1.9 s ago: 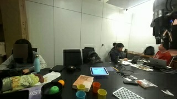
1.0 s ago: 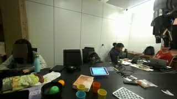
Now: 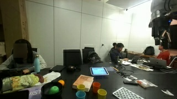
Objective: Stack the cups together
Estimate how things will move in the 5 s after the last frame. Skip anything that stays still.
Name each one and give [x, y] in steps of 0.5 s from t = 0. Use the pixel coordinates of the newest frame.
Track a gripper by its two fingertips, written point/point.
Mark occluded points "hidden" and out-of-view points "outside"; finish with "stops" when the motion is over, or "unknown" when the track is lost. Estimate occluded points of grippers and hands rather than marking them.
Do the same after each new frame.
gripper: [166, 49]/[158, 46] [160, 55]/[154, 54] [150, 63]/[145, 63] [135, 68]/[130, 70] [127, 69]/[122, 71] [127, 69]/[122, 71] [123, 75]/[119, 78] [109, 76]/[103, 79] [99, 77]/[93, 78] stops

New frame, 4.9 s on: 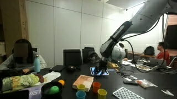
orange cup: [96, 87] [96, 87] [96, 87] [96, 87] [96, 87] [96, 87] [96, 87] [95, 88] [95, 86] [97, 84] [100, 83]
gripper: [101, 76]/[95, 77] [97, 79]/[91, 81] [97, 80]/[91, 82] [97, 80]/[91, 83] [95, 83]/[89, 86] [96, 84]/[90, 86] [96, 86]/[91, 88] [93, 87]/[92, 87] [93, 84]/[92, 84] [95, 82]/[94, 82] [98, 80]/[98, 80]

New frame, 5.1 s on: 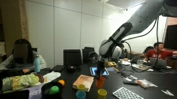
orange cup: [100, 82] [101, 84] [101, 87] [101, 85] [101, 86] [102, 89] [102, 92] stops
gripper: [98, 79]/[98, 79] [99, 80]/[98, 80] [99, 84]/[99, 84] [99, 83]/[99, 83] [100, 84]/[100, 84] [101, 85]/[101, 85] [102, 86]/[101, 87] [103, 84]/[100, 87] [99, 82]/[95, 86] [92, 87]/[88, 93] [84, 92]/outside

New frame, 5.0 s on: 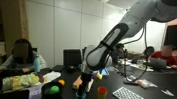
blue cup: [81, 96] [81, 96] [81, 96] [81, 96] [81, 96] [83, 94] [86, 87] [93, 83] [99, 81] [102, 82] [103, 83]
gripper: [84, 92]/outside [78, 95]/outside [77, 90]/[74, 98] [79, 93]/outside [80, 95]/outside [81, 96]/[81, 98] [85, 88]/[85, 89] [92, 81]/[92, 81] [98, 81]/[98, 81] [101, 82]/[101, 82] [101, 84]/[101, 84]

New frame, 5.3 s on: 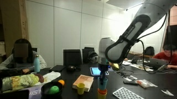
blue cup: [103, 83] [103, 85] [102, 85] [101, 85] [102, 85] [102, 86] [102, 90] stops
gripper: [102, 84]/[101, 84] [103, 85]/[103, 85] [101, 86]/[101, 86] [100, 85]/[100, 85] [101, 85]/[101, 85] [102, 86]/[102, 86] [102, 85]/[102, 88] [102, 82]/[101, 88] stops

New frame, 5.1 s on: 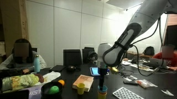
gripper: [102, 83]/[101, 90] [97, 86]/[96, 94] [90, 85]/[90, 93] [82, 86]/[81, 94] [74, 83]/[73, 91] [75, 79]/[72, 86] [79, 81]/[77, 87] [82, 84]/[81, 89] [82, 82]/[81, 87] [81, 80]/[80, 85] [81, 81]/[80, 86]

